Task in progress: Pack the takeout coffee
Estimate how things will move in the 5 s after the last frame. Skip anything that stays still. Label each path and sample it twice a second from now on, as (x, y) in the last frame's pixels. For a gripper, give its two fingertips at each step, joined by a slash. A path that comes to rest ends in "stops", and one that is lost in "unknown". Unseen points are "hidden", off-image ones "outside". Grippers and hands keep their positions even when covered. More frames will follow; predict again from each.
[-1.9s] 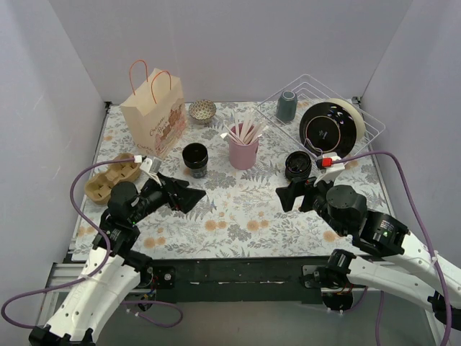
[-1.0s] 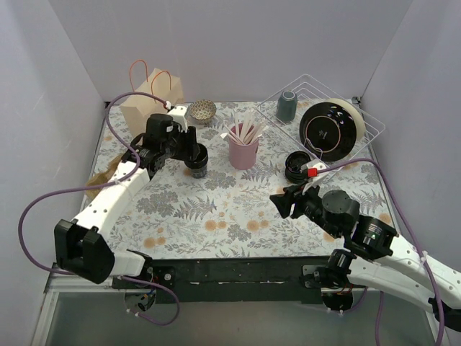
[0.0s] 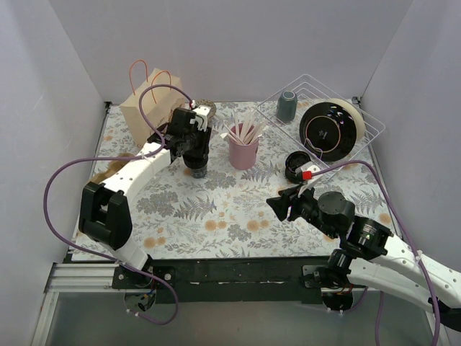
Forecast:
dark coffee cup: (195, 159) (195, 158) (194, 156) (194, 155) (194, 150) (197, 133) (211, 138) (233, 203) (223, 192) (209, 182) (207, 180)
robot's left gripper: (200, 150)/(208, 152) (202, 152)/(208, 153) (204, 152)/(205, 152) (201, 147)/(203, 148) (200, 142)/(202, 143) (199, 126)/(201, 126) (206, 126)/(208, 127) (228, 185)/(230, 186) (228, 187)/(229, 188) (180, 170)/(201, 170) (190, 173)/(216, 177)
robot's right gripper: (267, 199)/(278, 192) (267, 199)/(278, 192) (267, 199)/(278, 192) (268, 199)/(279, 191) (268, 198)/(280, 191) (269, 198)/(280, 191) (272, 197)/(283, 190) (286, 197)/(298, 191) (269, 211)/(284, 203) (266, 209)/(282, 200) (262, 209)/(280, 198)

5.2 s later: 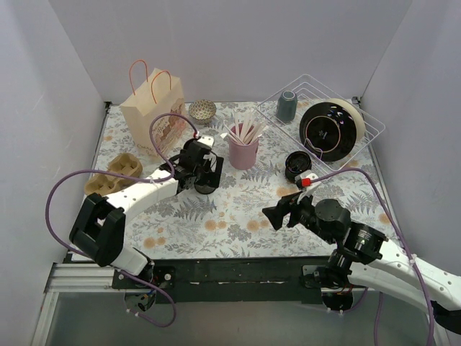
dark coffee cup: (207, 180) (206, 179) (208, 179) (221, 177) (234, 176) (239, 178) (252, 190) (254, 204) (248, 206) stops
robot's left gripper: (191, 174)/(215, 179) (191, 170)/(214, 175) (197, 173)/(212, 177) (213, 167)/(225, 169) (226, 170)/(233, 172) (219, 168)/(234, 170) (172, 156)/(200, 151) (151, 161)/(180, 154) (149, 162)/(179, 155) (150, 159)/(179, 153) (166, 159)/(193, 159)
robot's right gripper: (263, 209)/(281, 197) (264, 207)/(283, 195) (264, 207)/(282, 196) (258, 197)/(271, 191) (245, 189)/(251, 184) (248, 183)/(248, 183) (253, 192)/(253, 192) (256, 210)/(256, 210) (239, 215)/(241, 211) (241, 194)/(247, 189) (300, 158)/(312, 157)

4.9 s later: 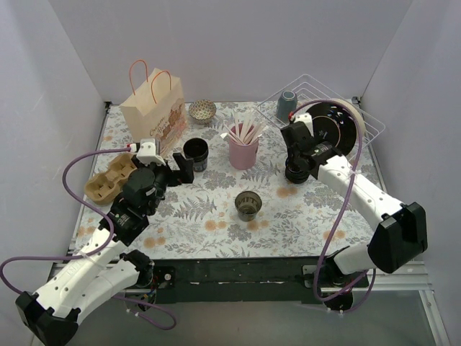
dark coffee cup: (248, 206) (248, 206) (248, 206) (248, 206) (248, 206) (248, 206) (248, 206) (248, 206) (249, 203) (252, 194) (257, 183)
black cup lid: (297, 162) (297, 162) (297, 162) (297, 162) (297, 162) (295, 159) (289, 155) (268, 164) (257, 171) (255, 183) (254, 219)
robot's left gripper: (164, 159)/(192, 158) (169, 159)/(197, 160) (170, 159)/(198, 161) (171, 159)/(198, 161) (171, 159)/(198, 161) (172, 159)/(199, 162) (193, 151)/(217, 159) (227, 149)/(244, 158) (240, 156)/(253, 162) (245, 158)/(250, 160) (224, 162)/(237, 163)
robot's right gripper: (297, 160)/(309, 158) (305, 156)/(316, 157) (305, 158)/(314, 160) (304, 159)/(313, 160) (306, 160)/(311, 161) (308, 158)/(310, 159) (303, 150)/(304, 150) (278, 158)/(280, 157) (263, 161)/(265, 161) (263, 163)/(274, 154) (273, 163)/(285, 156)

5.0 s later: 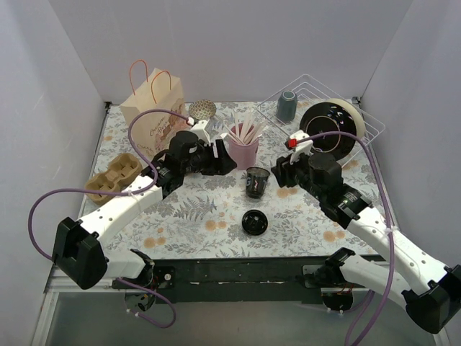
dark coffee cup: (257, 182) (257, 182) (257, 182) (257, 182) (256, 182) (254, 182) (252, 182) (250, 182) (248, 182) (245, 181) (241, 174)
black cup lid: (254, 223) (255, 223) (256, 224) (258, 221) (254, 215) (246, 208) (230, 205) (222, 213) (220, 217) (219, 216) (213, 210)
robot's left gripper: (222, 164)/(236, 165) (214, 198)/(229, 197) (219, 206)/(234, 203) (222, 213)/(238, 212) (237, 211)/(249, 212) (241, 206)/(245, 207) (220, 204)/(225, 206) (216, 209)/(220, 212) (216, 209)/(220, 213) (216, 209)/(220, 213) (210, 202)/(215, 205)
robot's right gripper: (271, 168)/(283, 161) (267, 217)/(275, 214) (262, 222)/(271, 220) (266, 219)/(266, 219) (262, 210)/(262, 210) (254, 201)/(266, 196) (259, 165)/(268, 156) (257, 178)/(261, 164) (254, 177)/(257, 163) (253, 179)/(254, 172) (253, 171)/(253, 171)

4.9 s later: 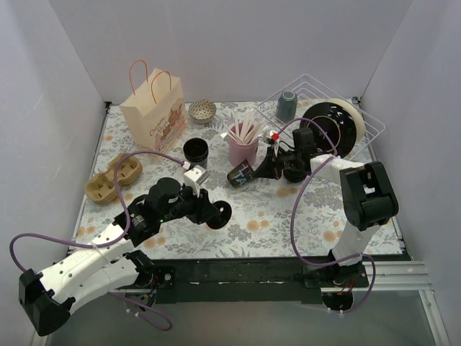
dark coffee cup: (241, 174) (241, 174) (244, 184) (247, 195) hidden (254, 197) stops
black cup lid: (218, 215) (200, 196) (193, 193) (186, 191) (193, 189) (216, 192) (222, 194) (245, 180) (250, 196) (252, 210) (253, 210)
robot's left gripper: (214, 207)/(219, 210) (192, 188)/(198, 190) (182, 186)/(188, 187) (174, 183)/(180, 184) (185, 180)/(191, 181) (208, 183)/(213, 182) (214, 183)/(220, 181) (197, 162)/(220, 165) (219, 180)/(233, 204) (241, 190)/(241, 220) (248, 205)/(247, 212)
robot's right gripper: (253, 174)/(253, 174) (250, 176)/(250, 176) (256, 204)/(256, 204) (251, 210)/(252, 208) (242, 202)/(247, 189) (227, 212)/(231, 192) (218, 205)/(218, 205) (241, 190)/(241, 190) (253, 201)/(253, 201) (257, 217)/(257, 217) (258, 216)/(257, 214)

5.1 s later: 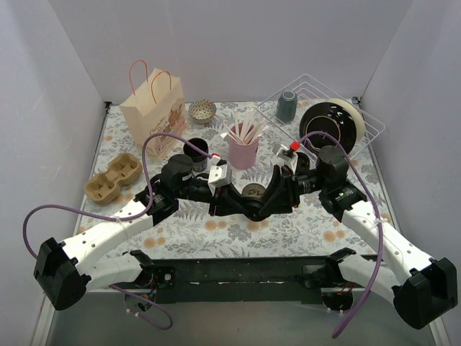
black cup lid: (254, 209) (256, 198) (256, 189) (256, 190) (258, 192) (260, 193) (261, 193) (259, 194) (256, 196) stops
robot's left gripper: (248, 204)/(248, 211) (247, 199)/(249, 203) (249, 189)/(253, 189) (251, 193)/(255, 192) (253, 196)/(257, 195) (254, 197)/(257, 195) (246, 197)/(258, 192) (228, 183)/(243, 181) (230, 190)/(243, 188) stops
robot's right gripper: (259, 211)/(256, 204) (265, 178)/(272, 168) (271, 179)/(283, 173) (269, 187)/(281, 184) (265, 187)/(275, 186) (266, 189)/(270, 189) (268, 188)/(271, 188) (266, 189)/(268, 189) (262, 192)/(265, 192) (261, 187)/(263, 188) (260, 187)/(262, 188)

